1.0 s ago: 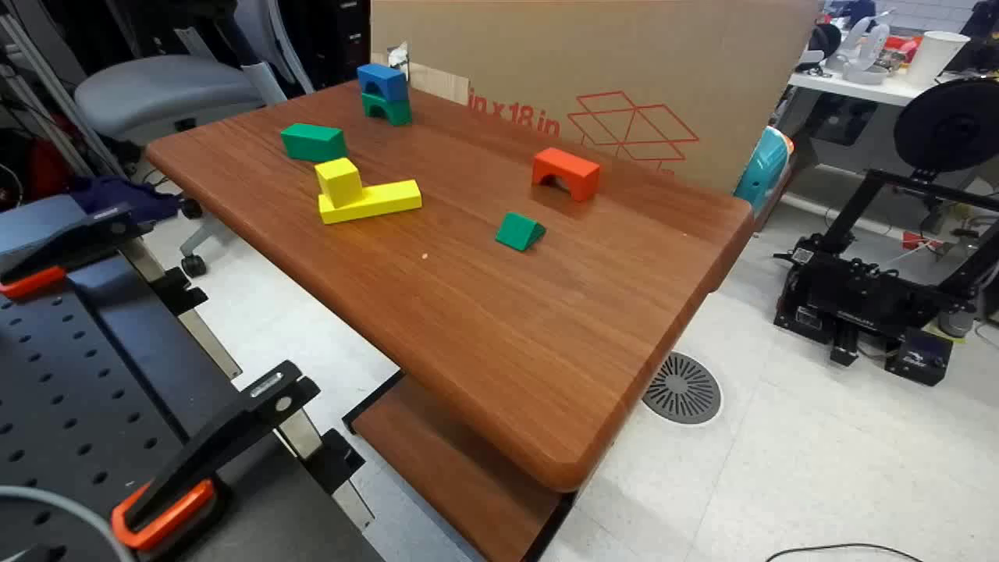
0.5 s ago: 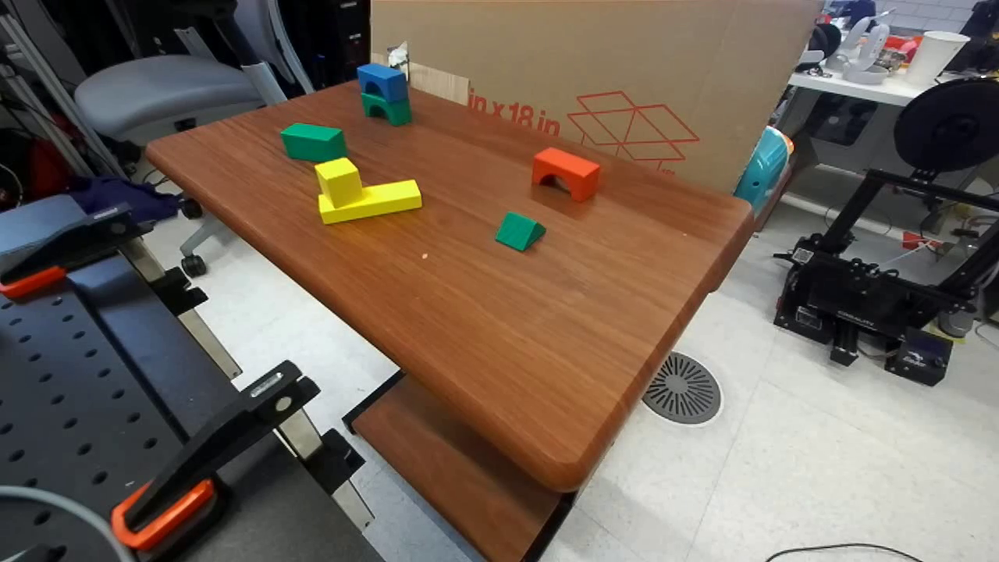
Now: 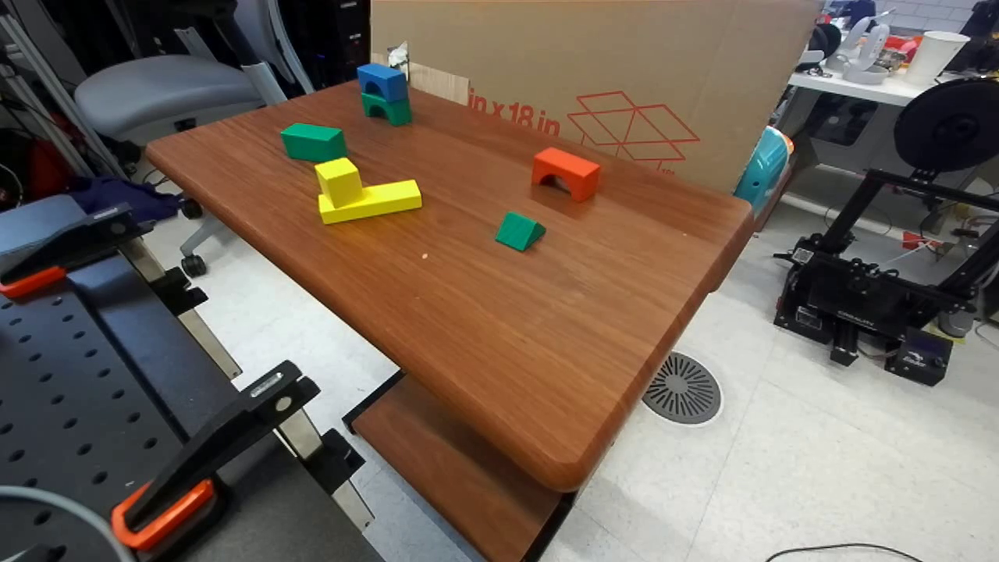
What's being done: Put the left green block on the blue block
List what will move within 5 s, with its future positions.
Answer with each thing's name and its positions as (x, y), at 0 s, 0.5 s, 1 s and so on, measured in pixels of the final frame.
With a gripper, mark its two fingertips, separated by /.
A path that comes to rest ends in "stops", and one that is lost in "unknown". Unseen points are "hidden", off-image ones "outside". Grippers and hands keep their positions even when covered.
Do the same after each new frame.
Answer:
green rectangular block: (314, 144) (314, 144) (314, 144) (314, 144) (314, 144) (314, 144) (314, 144) (314, 144) (314, 144) (314, 144) (318, 119)
gripper: outside outside outside outside outside (306, 50)/(233, 40) (324, 96)/(256, 84) (348, 124)/(284, 119) (343, 128)/(280, 124) (347, 155)/(287, 149) (344, 137)/(302, 134)

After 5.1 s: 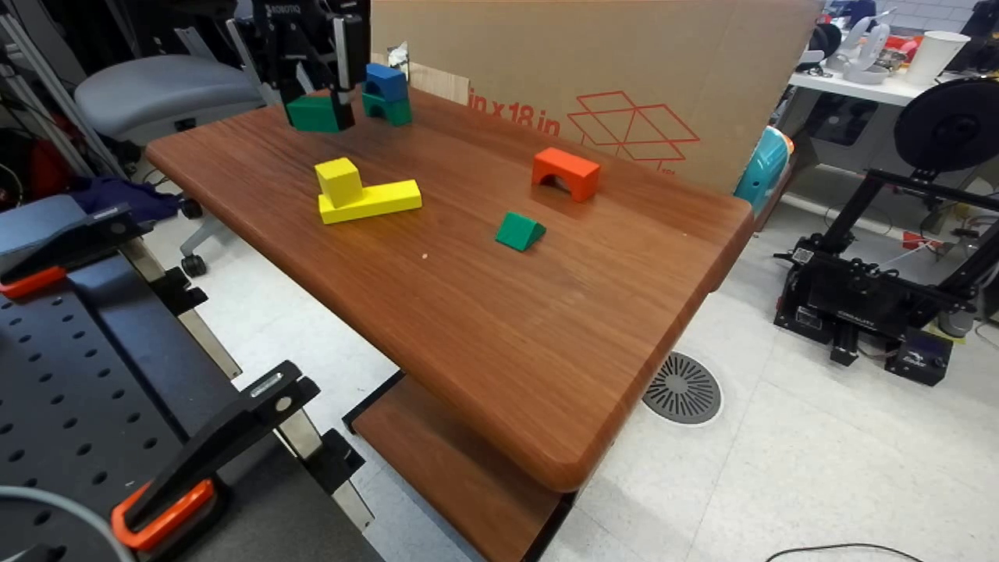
green rectangular block: (318, 114) (325, 27) (341, 4) (356, 18) (366, 30) (370, 36) (373, 42) (370, 54) (377, 51) stops
gripper: (346, 128)/(303, 125) (353, 37)/(309, 32) (368, 16)/(327, 7) (380, 35)/(347, 24) (387, 48)/(358, 36) (387, 54)/(359, 43) (390, 59)/(364, 48) (387, 68)/(361, 59) (393, 66)/(368, 57) stops

